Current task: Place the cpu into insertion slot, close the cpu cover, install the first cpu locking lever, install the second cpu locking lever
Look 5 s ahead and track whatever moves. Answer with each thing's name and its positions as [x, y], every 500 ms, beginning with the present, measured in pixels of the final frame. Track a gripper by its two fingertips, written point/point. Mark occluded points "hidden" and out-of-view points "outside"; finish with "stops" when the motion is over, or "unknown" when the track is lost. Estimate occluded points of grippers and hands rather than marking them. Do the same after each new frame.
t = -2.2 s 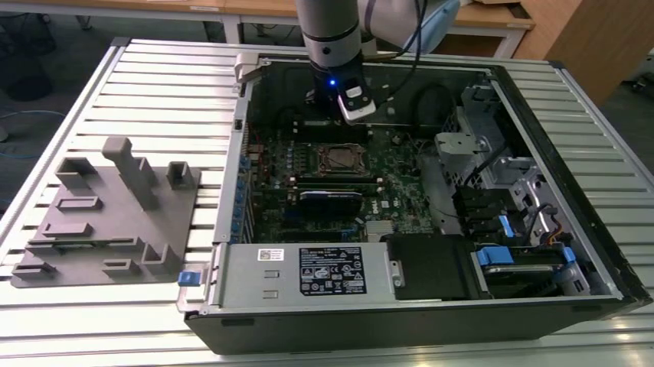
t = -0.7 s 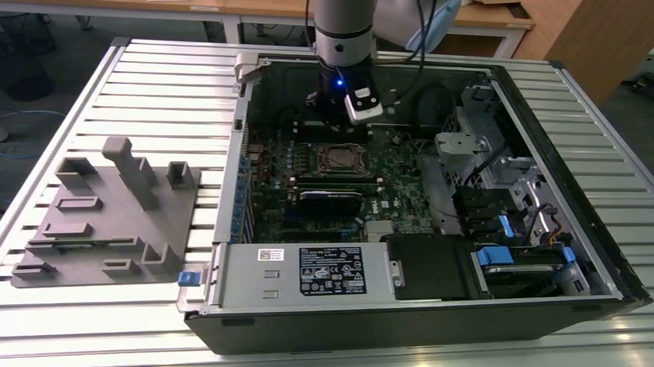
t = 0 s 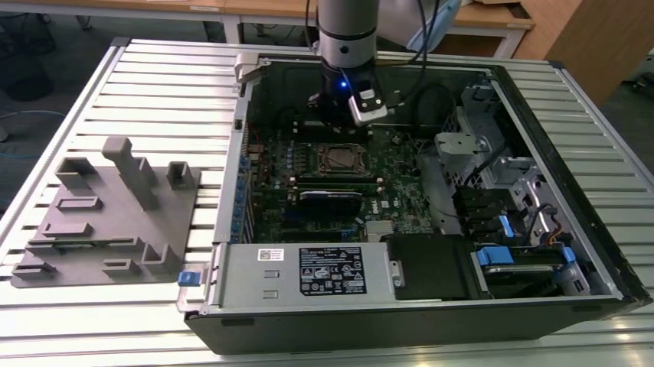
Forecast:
gripper: [345, 146]/[345, 146] [344, 151]/[344, 151] [344, 156]/[344, 156] [343, 157]/[342, 157] [341, 158]/[341, 158] [339, 162]/[338, 162] [339, 162]/[338, 162] [340, 162]/[340, 162] [345, 162]/[344, 162] stops

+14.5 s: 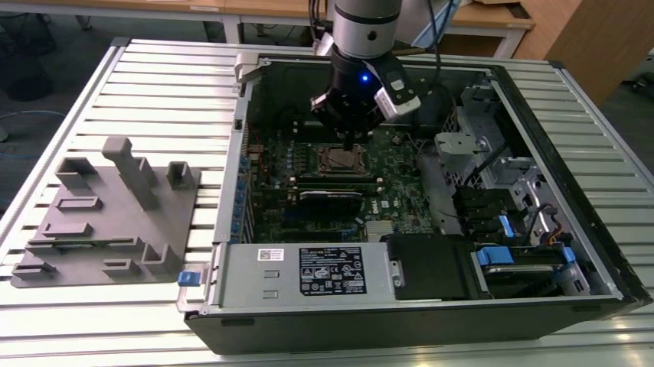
second metal CPU locking lever: [358, 159] [357, 160] [355, 161] [353, 163] [350, 165] [348, 166] stops
gripper: [348, 154]/[348, 154] [348, 157]/[348, 157] [346, 160]/[346, 160] [343, 163]/[342, 163] [341, 166]/[341, 166] [338, 168]/[338, 168] stops

